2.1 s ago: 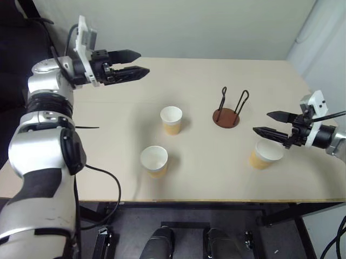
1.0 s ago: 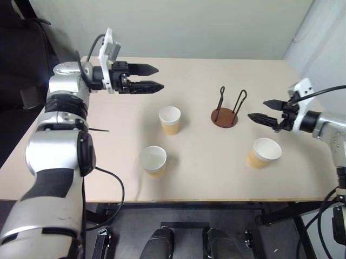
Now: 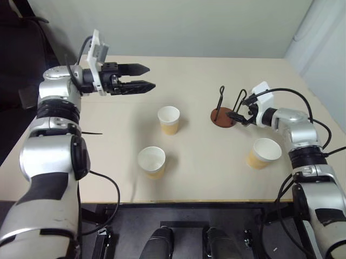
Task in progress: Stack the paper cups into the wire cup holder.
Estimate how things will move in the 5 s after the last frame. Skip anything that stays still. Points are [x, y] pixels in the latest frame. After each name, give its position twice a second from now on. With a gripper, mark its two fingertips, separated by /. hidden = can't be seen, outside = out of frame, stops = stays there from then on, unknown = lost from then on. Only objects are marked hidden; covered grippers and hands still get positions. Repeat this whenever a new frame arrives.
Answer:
wire cup holder with wooden base: [228, 110] [224, 109] [216, 119] [211, 128] [213, 129] [214, 129] [214, 129] [216, 130] [218, 131] stops
left gripper: [150, 70]/[156, 86] [150, 69]/[155, 85] [149, 70]/[155, 86] [150, 75]/[155, 92] [150, 83]/[154, 100] [150, 101]/[151, 119] [159, 106]/[157, 125] [160, 105]/[158, 124] [160, 104]/[159, 123] [164, 105]/[162, 124] [167, 105]/[165, 124]
right gripper: [241, 103]/[226, 113] [234, 108]/[230, 110] [226, 116]/[224, 119] [222, 125]/[220, 128] [223, 126]/[221, 129] [224, 126]/[223, 129] [227, 125]/[224, 131] [235, 117]/[227, 132] [256, 113]/[245, 127] [271, 137]/[264, 159] [271, 150]/[269, 168]

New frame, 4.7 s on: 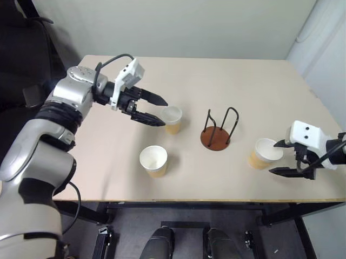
yellow and white paper cup: [265, 153] [268, 155] [268, 147] [254, 131] [239, 114] [227, 112] [219, 126] stops
left gripper: [168, 105]/[166, 125] [167, 105]/[164, 124] [165, 107]/[163, 126] [166, 106]/[163, 126] [166, 106]/[164, 125] [166, 106]/[164, 125] [167, 105]/[165, 125] [164, 103]/[163, 122] [160, 104]/[154, 126] [159, 110]/[151, 131] [163, 116]/[155, 137]
right gripper: [273, 146]/[268, 170] [270, 152]/[269, 167] [276, 148]/[274, 154] [262, 133]/[259, 138] [247, 117]/[245, 123] [237, 109]/[236, 118] [230, 110]/[232, 125] [221, 83]/[215, 105] [241, 76]/[231, 95] [245, 73]/[236, 92] [246, 74]/[237, 93]

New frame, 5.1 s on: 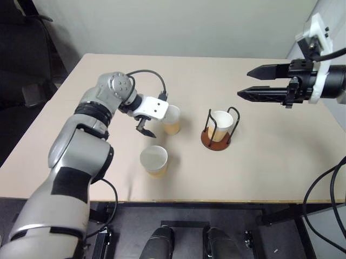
wire cup holder with wooden base: [219, 131] [220, 131] [221, 131] [221, 131] [223, 131] [225, 131] [226, 131] [227, 131] [231, 130] stops
yellow and white paper cup: [219, 126] [220, 126] [222, 126] [223, 126] [225, 126] [227, 126] [228, 127] [230, 127] [234, 126] stops
yellow and white paper cup: [171, 120] [170, 114] [169, 108] [176, 101] [197, 94] [213, 94] [223, 100] [226, 104] [231, 103] [234, 100] [233, 105]
yellow and white paper cup: [154, 161] [155, 161] [156, 161] [157, 161] [159, 161] [161, 161] stops
left gripper: [164, 118]/[156, 138] [164, 114]/[159, 128] [164, 111]/[161, 118] [172, 106]/[169, 109] [192, 100]/[190, 103] [207, 99]/[205, 103] [216, 105]/[213, 108] [219, 108]/[216, 112] [224, 107]/[221, 111] [228, 105]/[225, 108] [227, 109]/[224, 112]
right gripper: [247, 74]/[237, 93] [253, 83]/[244, 102] [260, 92]/[252, 111] [270, 99]/[263, 118] [276, 99]/[270, 118] [282, 100]/[275, 120] [284, 101]/[277, 120] [284, 102]/[277, 122] [287, 102]/[279, 122] stops

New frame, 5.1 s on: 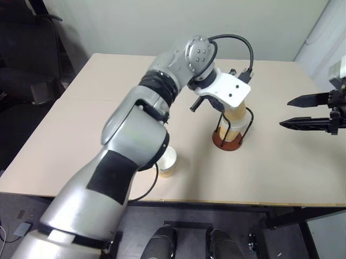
wire cup holder with wooden base: [231, 130] [229, 130] [229, 130] [229, 130] [229, 130] [229, 130] [225, 130] [224, 129] [221, 129] stops
yellow and white paper cup: [234, 126] [230, 126] [230, 127] [230, 127] [230, 127] [230, 127] [227, 127] [226, 127] [223, 126] stops
yellow and white paper cup: [233, 106] [233, 110] [232, 122] [232, 122] [232, 122] [232, 122] [229, 123] [227, 122] [224, 121] stops
yellow and white paper cup: [163, 161] [163, 161] [163, 161] [163, 161] [163, 161] [163, 161] [159, 163] [159, 163] [156, 162] [156, 159] [171, 133]
left gripper: [227, 110]/[224, 113] [225, 113]/[222, 116] [234, 107]/[216, 121] [235, 93]/[219, 108] [194, 87]/[181, 111] [186, 112]/[169, 132] [179, 129]/[158, 145] [180, 137]/[158, 153] [174, 146]/[155, 158] [167, 153]/[164, 155] [181, 125]/[178, 128]
right gripper: [287, 104]/[279, 124] [289, 103]/[281, 122] [291, 105]/[283, 124] [287, 109]/[279, 129] [270, 117]/[265, 140] [269, 117]/[267, 141] [267, 119]/[265, 143] [266, 120]/[263, 143] [264, 121]/[262, 144] [262, 120]/[259, 143] [266, 113]/[263, 136]

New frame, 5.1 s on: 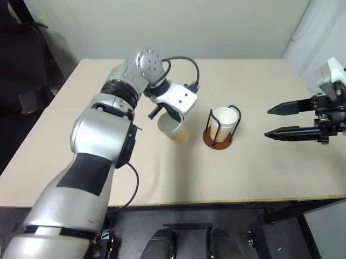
wire cup holder with wooden base: [221, 129] [222, 129] [224, 130] [226, 131] [227, 131] stops
yellow and white paper cup: [223, 126] [224, 127] [226, 127] [228, 128] stops
yellow and white paper cup: [224, 121] [226, 122] [228, 123] [230, 124] stops
yellow and white paper cup: [174, 127] [206, 89] [215, 91] [221, 97] [226, 101] [226, 104] [227, 107] [233, 107] [236, 102] [232, 105] [229, 106]
left gripper: [183, 119]/[181, 122] [215, 77]/[213, 80] [224, 80]/[222, 83] [231, 86]/[229, 89] [235, 91]/[233, 94] [235, 94]/[233, 97] [234, 97]/[232, 100] [245, 92]/[237, 103] [250, 89]/[243, 98] [245, 93]/[240, 100] [239, 95]/[236, 98]
right gripper: [267, 112]/[264, 134] [273, 109]/[270, 129] [276, 111]/[272, 131] [278, 114]/[275, 134] [279, 116]/[276, 136] [280, 116]/[276, 136] [280, 117]/[276, 136] [280, 118]/[276, 139] [282, 118]/[278, 139] [284, 117]/[280, 138] [287, 115]/[282, 136]

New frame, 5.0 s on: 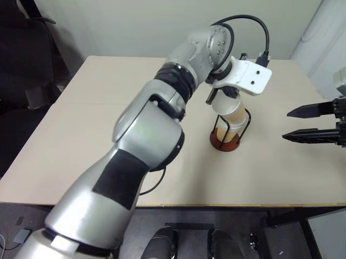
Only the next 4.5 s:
wire cup holder with wooden base: [229, 131] [229, 131] [225, 129] [227, 131] [227, 131] [227, 131] [227, 131] [226, 131] [224, 131] [221, 130]
yellow and white paper cup: [230, 127] [230, 127] [227, 126] [229, 127] [229, 127] [229, 126] [228, 126] [227, 127] [225, 127] [222, 126]
yellow and white paper cup: [231, 123] [231, 123] [228, 122] [231, 123] [231, 123] [230, 123] [230, 123] [229, 123] [226, 123] [224, 122]
left gripper: [239, 95]/[236, 98] [242, 97]/[239, 100] [233, 103]/[230, 106] [242, 98]/[234, 110] [241, 96]/[235, 105] [240, 97]/[237, 101] [237, 95]/[234, 98] [234, 95]/[231, 98] [231, 97]/[228, 99] [226, 98]/[223, 101]
right gripper: [287, 115]/[282, 136] [285, 113]/[282, 135] [285, 116]/[281, 138] [287, 118]/[282, 139] [288, 117]/[283, 138] [288, 116]/[283, 138] [288, 119]/[283, 141] [285, 124]/[281, 146] [283, 127]/[278, 149] [284, 130]/[279, 152]

